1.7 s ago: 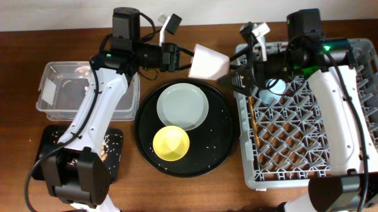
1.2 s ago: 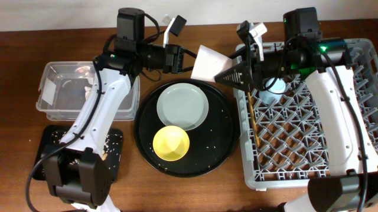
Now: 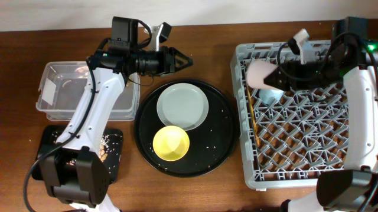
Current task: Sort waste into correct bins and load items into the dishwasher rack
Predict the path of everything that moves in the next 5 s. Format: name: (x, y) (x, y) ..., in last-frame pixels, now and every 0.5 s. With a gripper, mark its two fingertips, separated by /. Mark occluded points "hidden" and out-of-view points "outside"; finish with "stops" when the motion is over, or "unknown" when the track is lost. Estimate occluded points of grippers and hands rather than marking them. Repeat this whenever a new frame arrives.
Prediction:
pink cup: (262, 75) (277, 103) (277, 118) hidden (273, 120) stops
yellow bowl: (171, 143) (171, 143) (171, 143) (171, 143) (171, 143) (175, 136) (181, 125) (245, 77) (292, 49) (299, 57) (312, 77)
robot's left gripper: (185, 65)/(192, 62) (181, 67)/(189, 65) (177, 71)/(185, 69) (115, 67)/(129, 63) (65, 89)/(82, 79) (64, 92)/(84, 80) (62, 94)/(86, 79) (60, 96)/(89, 79) stops
robot's right gripper: (268, 84)/(281, 84) (281, 114)/(297, 117) (274, 114)/(297, 118) (210, 110)/(227, 104) (156, 152)/(167, 137) (159, 162)/(165, 153) (162, 156)/(162, 156) (230, 64)/(231, 64) (302, 48)/(302, 48) (295, 57)/(295, 57) (319, 79)/(319, 80)

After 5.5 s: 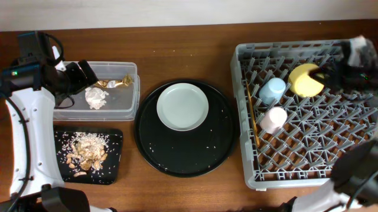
pale grey plate: (182, 107) (182, 107) (182, 107) (182, 107) (182, 107) (181, 107) (224, 89) (305, 93) (307, 102) (309, 110) (311, 110)
robot's right gripper: (306, 72)/(307, 73) (206, 85)/(212, 83) (192, 95)/(205, 90) (194, 104)/(206, 99) (199, 97)/(209, 94) (203, 102)/(204, 102) (221, 77)/(222, 77) (351, 98)/(351, 98) (352, 100)/(352, 100) (324, 87)/(339, 82) (272, 75)/(303, 66)

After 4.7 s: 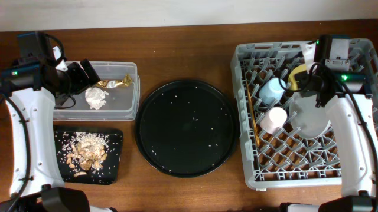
robot's left gripper: (71, 94)/(98, 76) (71, 94)/(98, 76) (71, 94)/(98, 76) (71, 94)/(98, 76) (71, 94)/(98, 76) (71, 94)/(98, 76) (71, 94)/(98, 76) (77, 89)/(104, 72) (81, 142)/(114, 133) (91, 132)/(120, 128) (96, 137)/(125, 133)
robot's right gripper: (305, 81)/(332, 72) (269, 75)/(299, 66) (269, 74)/(299, 66) (296, 95)/(348, 77) (265, 124)/(303, 113) (252, 134)/(283, 125) stops

